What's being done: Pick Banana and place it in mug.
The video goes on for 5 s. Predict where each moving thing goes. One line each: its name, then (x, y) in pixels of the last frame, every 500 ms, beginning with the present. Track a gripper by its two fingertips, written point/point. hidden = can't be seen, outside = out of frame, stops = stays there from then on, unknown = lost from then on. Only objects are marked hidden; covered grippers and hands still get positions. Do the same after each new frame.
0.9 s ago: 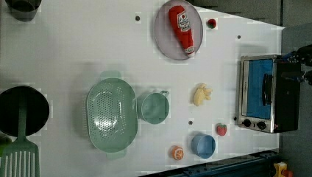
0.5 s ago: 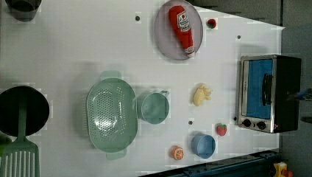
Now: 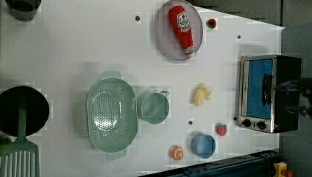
yellow peeled toy banana: (202, 94) (202, 94) (202, 94) (211, 93) (232, 90) (252, 87) (255, 88) (216, 102) (177, 107) (160, 104) (153, 106)
black robot gripper: (274, 88)/(282, 109) (218, 92)/(230, 107) (202, 93)/(214, 104) (202, 93)/(213, 100) (223, 91)/(231, 96) (244, 89)/(249, 92) (245, 93)/(248, 95) (205, 107)/(209, 109) (168, 111)/(172, 112) (157, 104)/(167, 113) (181, 98)/(194, 115)

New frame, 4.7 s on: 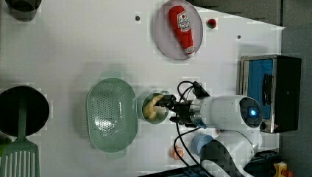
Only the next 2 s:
black robot gripper: (154, 105)/(170, 119) (202, 92)/(214, 111) (249, 80)/(258, 104) (302, 82)/(308, 110) (288, 91)/(298, 114)

